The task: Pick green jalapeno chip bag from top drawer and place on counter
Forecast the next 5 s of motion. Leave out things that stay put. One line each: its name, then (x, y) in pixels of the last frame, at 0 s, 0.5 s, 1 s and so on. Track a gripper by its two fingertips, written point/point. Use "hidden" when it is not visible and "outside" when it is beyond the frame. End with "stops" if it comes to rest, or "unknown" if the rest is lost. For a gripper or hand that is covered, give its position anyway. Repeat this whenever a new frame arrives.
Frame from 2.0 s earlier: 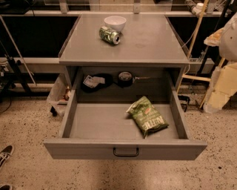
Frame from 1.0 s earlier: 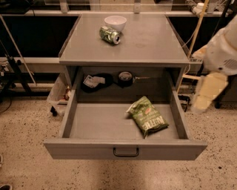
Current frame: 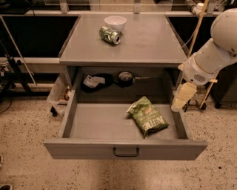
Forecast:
green jalapeno chip bag: (147, 117) (147, 117) (147, 117) (146, 116) (146, 116) (147, 113) (149, 103) (151, 85) (150, 69) (155, 60) (164, 40)
robot gripper: (175, 110)/(178, 68) (162, 116)/(168, 80) (148, 122)/(156, 92) (142, 126)/(149, 100) (141, 125)/(147, 105) (142, 121)/(147, 108) (146, 111)/(149, 100) (150, 96)/(153, 84) (150, 82)/(153, 69) (153, 72)/(157, 59) (162, 52)/(165, 39)

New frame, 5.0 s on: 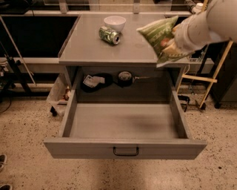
green jalapeno chip bag: (164, 40) (168, 31) (169, 27) (164, 26) (152, 28) (152, 32) (152, 33) (152, 35) (152, 37) (152, 39) (153, 42)
robot gripper: (162, 52)/(165, 39) (165, 41)/(167, 30) (165, 37)/(167, 26) (161, 36)/(163, 25) (151, 37)/(153, 27) (153, 41)/(154, 30) (153, 42)/(154, 32) (152, 44)/(154, 30) (152, 50)/(154, 26) (152, 55)/(154, 23) (154, 58)/(155, 18)

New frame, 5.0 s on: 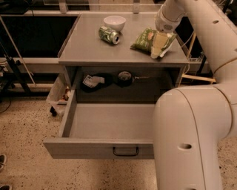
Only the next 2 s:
robot gripper: (154, 58)/(155, 18) (161, 57)/(157, 16) (168, 57)/(159, 15) (176, 58)/(160, 13) (184, 63)/(160, 11)

